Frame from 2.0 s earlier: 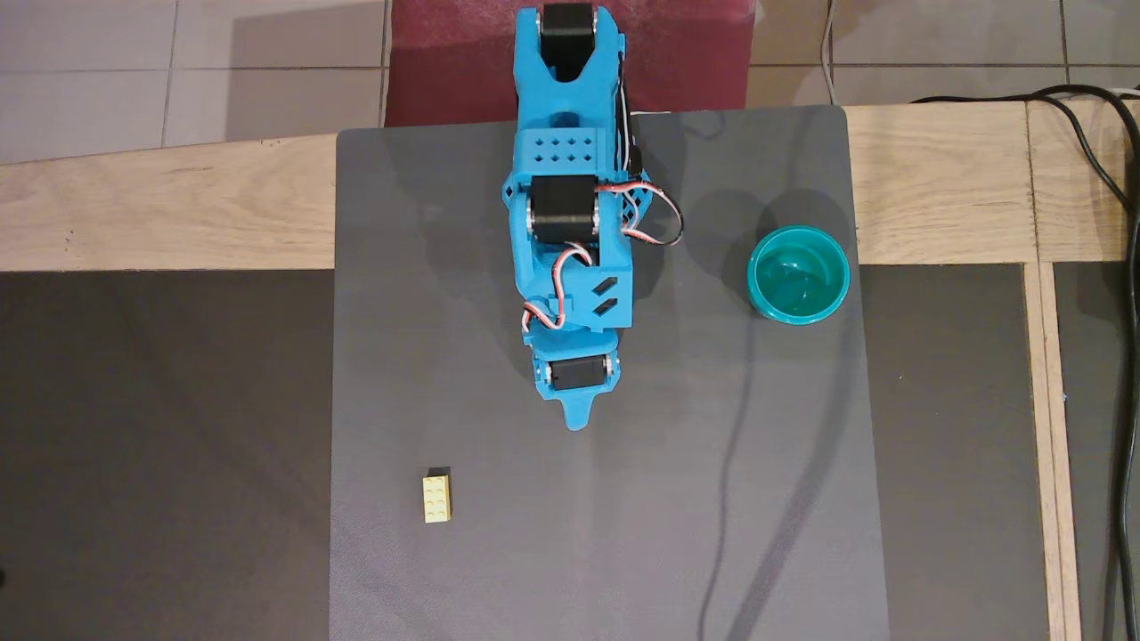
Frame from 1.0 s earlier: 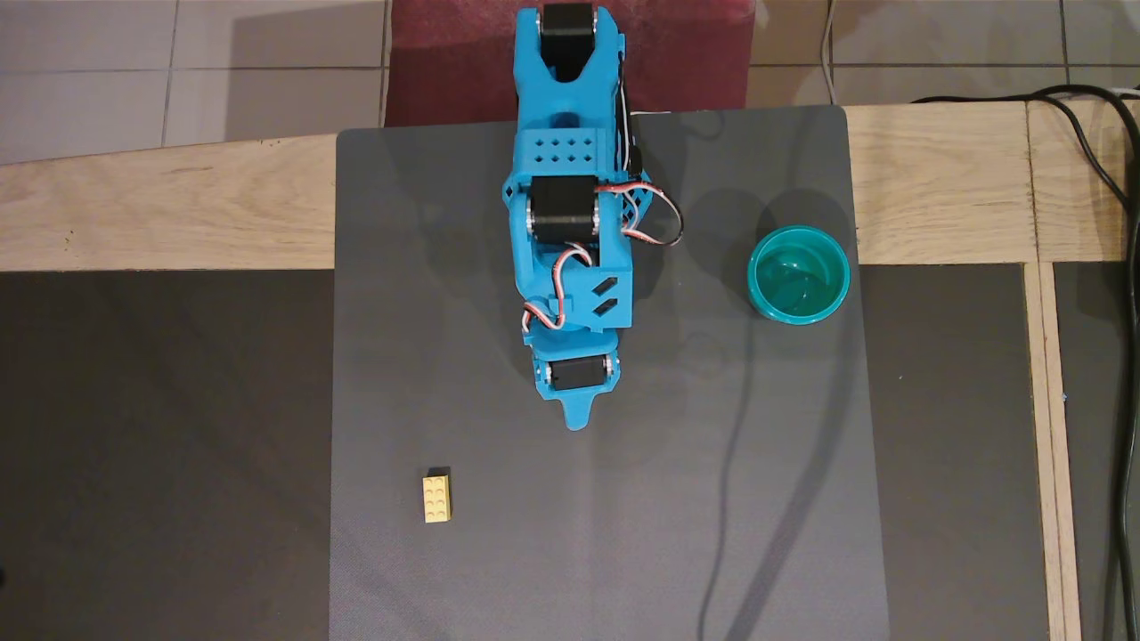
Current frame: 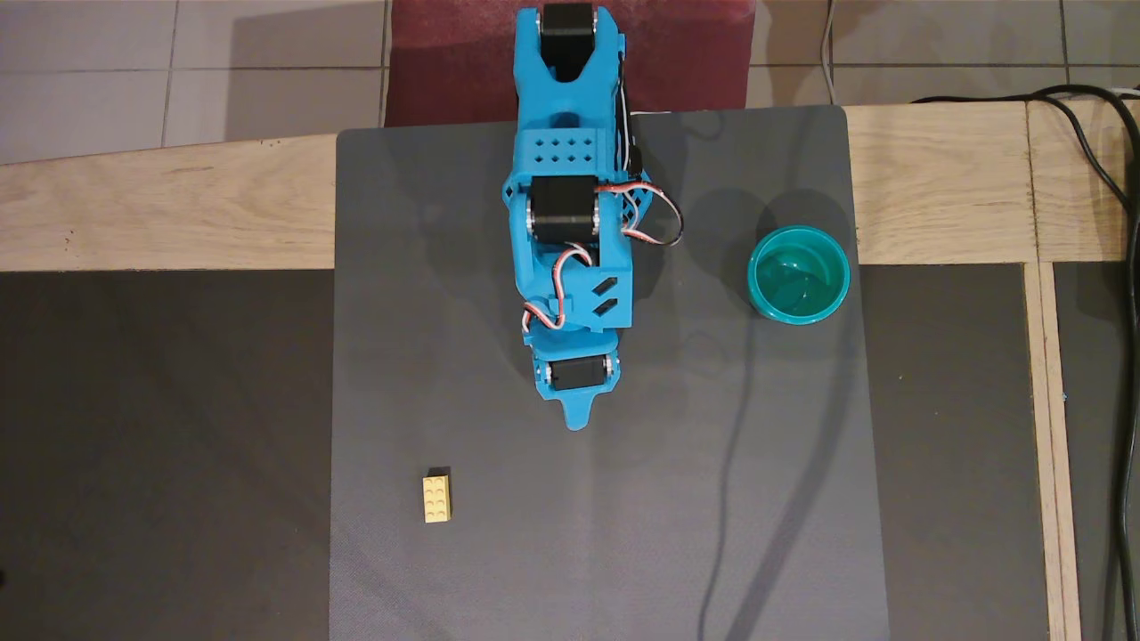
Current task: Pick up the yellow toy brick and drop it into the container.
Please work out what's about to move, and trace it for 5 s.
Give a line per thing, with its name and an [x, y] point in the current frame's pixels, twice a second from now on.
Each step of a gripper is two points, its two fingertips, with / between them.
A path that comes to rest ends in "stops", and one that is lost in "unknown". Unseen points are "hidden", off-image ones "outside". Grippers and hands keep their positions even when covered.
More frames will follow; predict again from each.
blue robot gripper: [577, 422]/[577, 427] [577, 422]/[577, 427] [577, 422]/[577, 427] [577, 422]/[577, 427] [577, 422]/[577, 427] [577, 422]/[577, 427] [577, 422]/[577, 427] [573, 432]/[575, 437] [558, 479]/[570, 481] [548, 516]/[563, 517] [485, 567]/[499, 571]

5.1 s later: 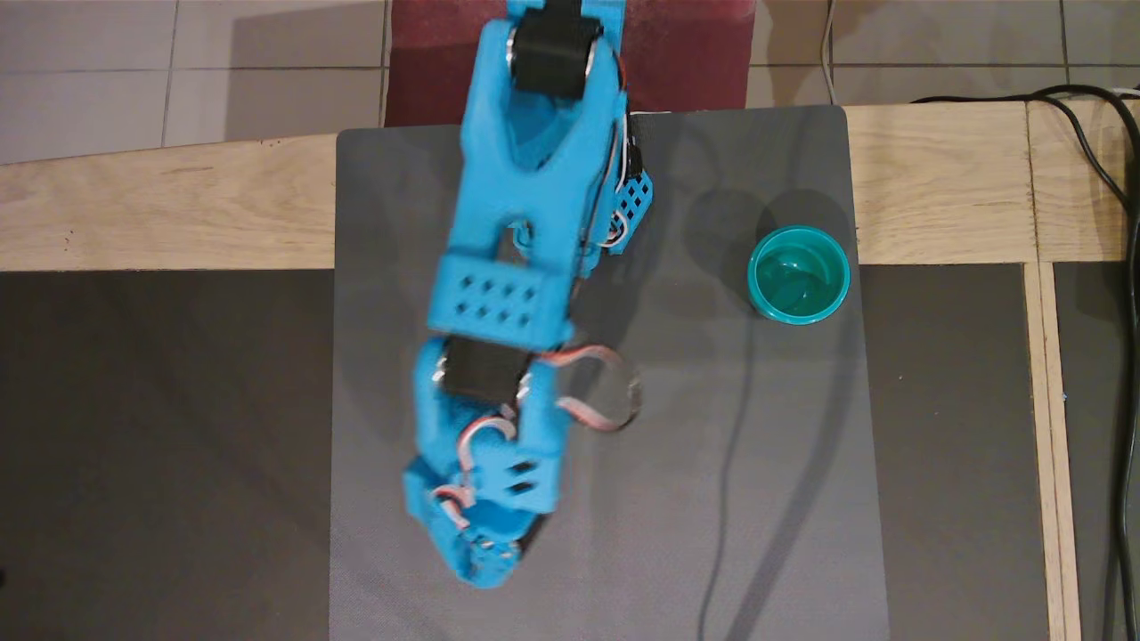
blue robot gripper: [472, 577]/[486, 582] [422, 502]/[438, 509] [417, 484]/[465, 496] [419, 483]/[497, 497] [418, 490]/[488, 508] [415, 487]/[487, 505] [408, 475]/[476, 488] [411, 469]/[464, 480] [418, 476]/[489, 485] [427, 486]/[483, 493] [451, 477]/[482, 480]

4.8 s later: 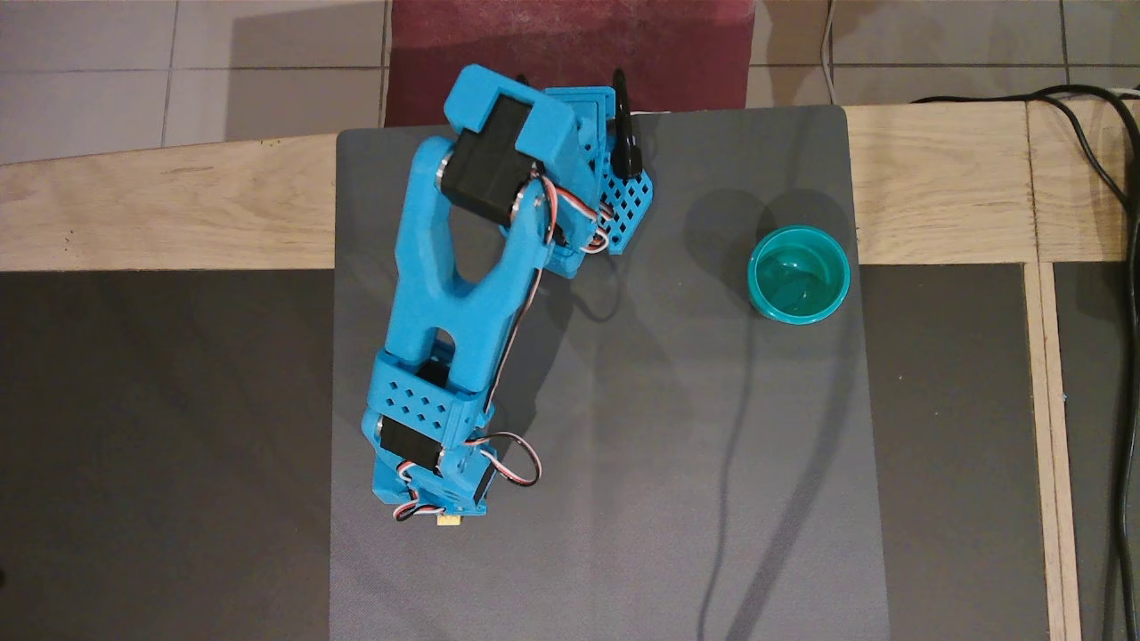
yellow toy brick: [449, 502] hidden [668, 376] [730, 311] [781, 270] [792, 278] [799, 265] [786, 274] stops
blue robot gripper: [435, 490]/[465, 493] [475, 458]/[507, 461] [587, 399]/[622, 397] [713, 302]/[747, 298] [765, 261]/[797, 257] [776, 269]/[808, 265] [783, 256]/[815, 253] [784, 253]/[828, 247] [729, 363]/[759, 364] [598, 354]/[602, 363] [593, 411]/[595, 418]

